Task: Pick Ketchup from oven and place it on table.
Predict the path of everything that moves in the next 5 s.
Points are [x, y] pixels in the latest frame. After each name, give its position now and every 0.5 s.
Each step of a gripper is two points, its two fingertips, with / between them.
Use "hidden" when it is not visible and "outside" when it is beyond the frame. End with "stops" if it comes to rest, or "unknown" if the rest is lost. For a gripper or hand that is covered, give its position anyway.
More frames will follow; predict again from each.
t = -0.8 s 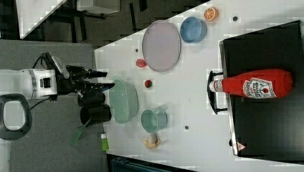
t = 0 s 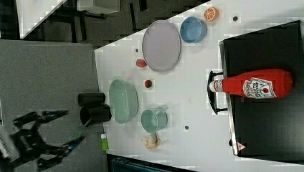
red ketchup bottle: [253, 84] [253, 84] [253, 84] [253, 84] [254, 83] [256, 81] [215, 81] [169, 81] [149, 83] [157, 89] [166, 94]
black robot gripper: [68, 112]/[85, 136] [140, 97]/[153, 126] [212, 82]/[221, 117] [250, 66]/[253, 101] [257, 63]/[257, 94] [259, 67]/[258, 93] [216, 67]/[220, 92] [167, 66]/[177, 91] [147, 69]/[159, 92] [156, 76]/[167, 94] [166, 83]/[176, 97]

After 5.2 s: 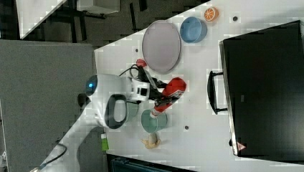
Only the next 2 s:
red ketchup bottle: [169, 96] [182, 101] [186, 102] stops
black robot gripper: [170, 86]/[179, 98] [178, 91]/[187, 106] [144, 85]/[155, 102] [94, 74]/[107, 93] [67, 68]/[83, 89]

